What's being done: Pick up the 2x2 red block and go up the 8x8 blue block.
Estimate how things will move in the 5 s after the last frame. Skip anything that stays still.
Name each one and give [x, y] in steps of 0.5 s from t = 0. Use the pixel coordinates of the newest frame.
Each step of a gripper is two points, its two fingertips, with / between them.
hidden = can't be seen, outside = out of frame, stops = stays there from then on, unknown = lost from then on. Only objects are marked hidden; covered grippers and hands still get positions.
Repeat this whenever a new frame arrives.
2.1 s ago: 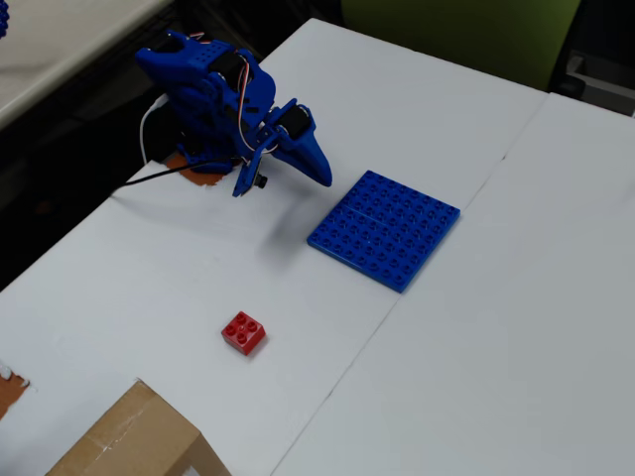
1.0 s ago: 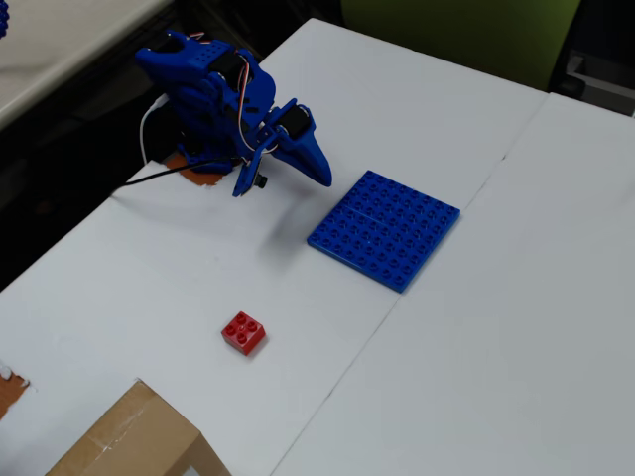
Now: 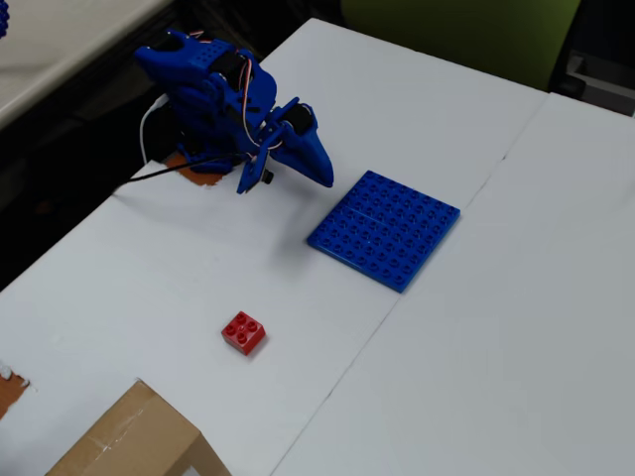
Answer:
gripper: [327, 191]/[327, 191] [329, 182]/[329, 181] [303, 184]/[303, 184] [251, 231]/[255, 228] [245, 294]/[260, 281] [233, 329]/[250, 313] [225, 344]/[254, 314] [227, 348]/[258, 316] [231, 349]/[261, 316] [232, 350]/[250, 330] [233, 350]/[250, 332]

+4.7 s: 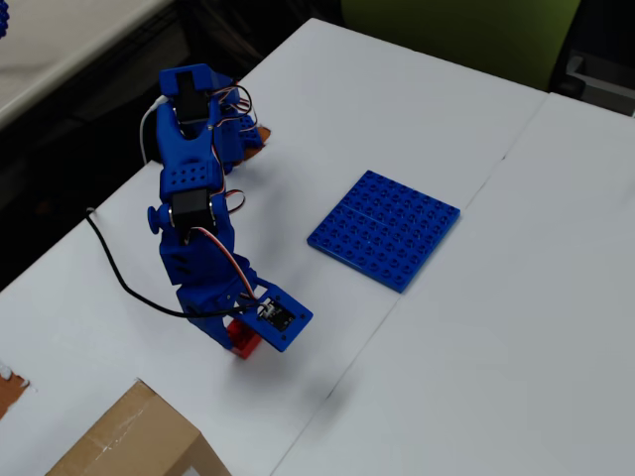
red 2x2 block: [243, 337] [246, 324] [258, 298] [301, 239] [332, 181] [349, 157] [365, 156] [377, 163] [379, 166] stops
gripper: [233, 349]/[249, 331] [234, 346]/[250, 327] [249, 314]/[261, 294] [296, 252]/[304, 234] [345, 185]/[344, 170] [358, 149]/[348, 139] [376, 157]/[359, 149] [392, 165]/[372, 158] stops

